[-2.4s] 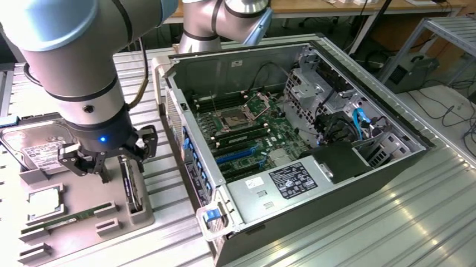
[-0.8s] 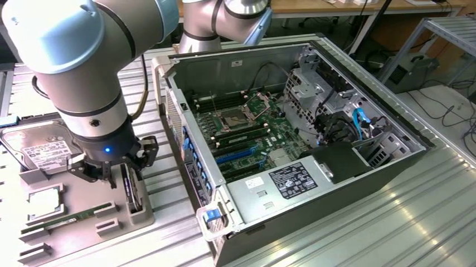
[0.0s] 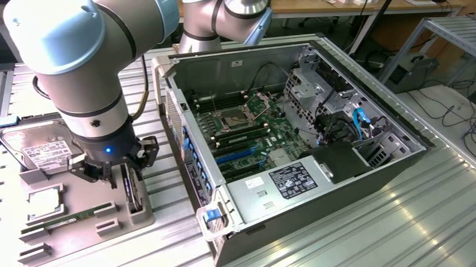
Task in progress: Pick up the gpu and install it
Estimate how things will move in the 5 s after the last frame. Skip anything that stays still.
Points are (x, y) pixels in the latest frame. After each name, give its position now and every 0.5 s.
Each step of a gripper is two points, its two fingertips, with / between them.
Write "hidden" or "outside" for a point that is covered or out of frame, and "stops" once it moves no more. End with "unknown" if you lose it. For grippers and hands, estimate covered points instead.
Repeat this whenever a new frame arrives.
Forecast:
graphics card: (130, 182) (130, 182) (130, 182) (130, 182) (130, 182) (128, 179) (125, 174) (122, 168) (120, 162) (117, 156) (115, 152)
gripper: (139, 178)/(116, 184) (137, 178)/(118, 184) (133, 180)/(123, 183) (133, 180)/(123, 183) (133, 180)/(123, 183) (132, 176)/(122, 179) (130, 171)/(120, 174) (128, 165)/(117, 168) (126, 159)/(115, 162) (124, 154)/(113, 157) (123, 151)/(112, 154)

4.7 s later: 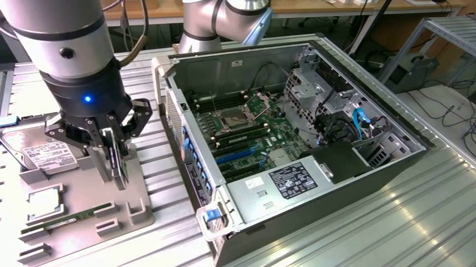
graphics card: (116, 154) (115, 152) (115, 150) (114, 147) (111, 138) (108, 130) (105, 124) (103, 117) (100, 111) (98, 106) (97, 103)
gripper: (123, 151)/(112, 154) (123, 151)/(112, 154) (123, 149)/(111, 152) (121, 146)/(109, 149) (119, 139)/(106, 142) (116, 130)/(103, 133) (114, 124)/(101, 127) (112, 118)/(98, 121) (110, 112)/(96, 115) (108, 106)/(93, 109) (106, 99)/(90, 102)

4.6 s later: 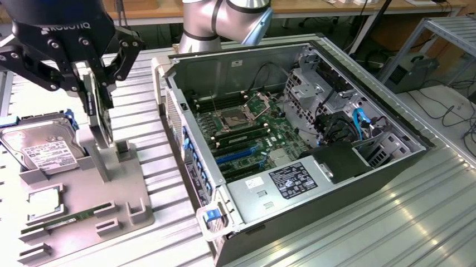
graphics card: (97, 105) (97, 102) (96, 100) (97, 98) (100, 97) (104, 96) (108, 95) (113, 94) (132, 91) (155, 89) (179, 86)
gripper: (107, 104)/(92, 107) (106, 99)/(90, 102) (106, 99)/(90, 102) (108, 99)/(93, 101) (112, 98)/(97, 101) (115, 98)/(100, 100) (119, 97)/(104, 100) (123, 96)/(109, 99) (129, 95)/(115, 98) (163, 90)/(150, 92) (198, 84)/(186, 86)

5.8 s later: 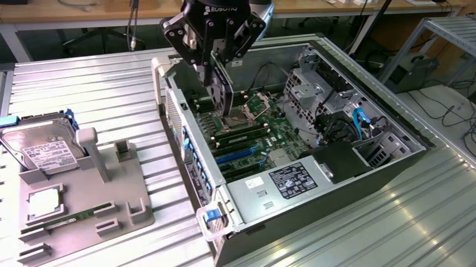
graphics card: (216, 82) (220, 80) (225, 79) (229, 78) (233, 78) (237, 77) (241, 76) (243, 76) (246, 75) (249, 75) (251, 74)
gripper: (218, 81)/(207, 83) (222, 80)/(211, 82) (226, 79)/(215, 81) (229, 79)/(219, 81) (235, 78)/(224, 80) (238, 77)/(228, 79) (241, 77)/(231, 79) (244, 76)/(234, 78) (247, 76)/(237, 78) (250, 75)/(240, 77) (252, 75)/(242, 77)

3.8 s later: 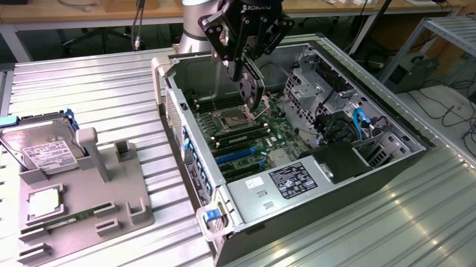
graphics card: (245, 76) (247, 75) (250, 74) (253, 73) (256, 73) (258, 72) (261, 72) (264, 71) (270, 70) (277, 68) (284, 67)
gripper: (246, 76)/(236, 78) (248, 76)/(239, 77) (251, 75)/(241, 77) (254, 75)/(244, 77) (256, 74)/(246, 76) (259, 74)/(250, 76) (262, 73)/(252, 75) (264, 73)/(255, 75) (271, 72)/(261, 74) (276, 71)/(267, 73) (285, 70)/(276, 71)

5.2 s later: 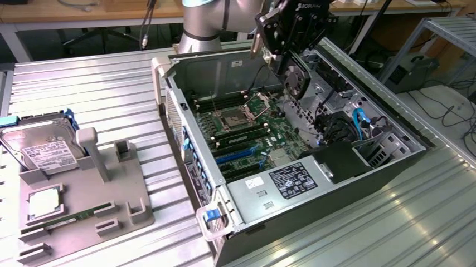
graphics card: (286, 67) (290, 66) (293, 66) (297, 65) (298, 65) (298, 65) (298, 65) (297, 64) stops
gripper: (287, 69)/(279, 71) (294, 68)/(286, 70) (299, 67)/(291, 69) stops

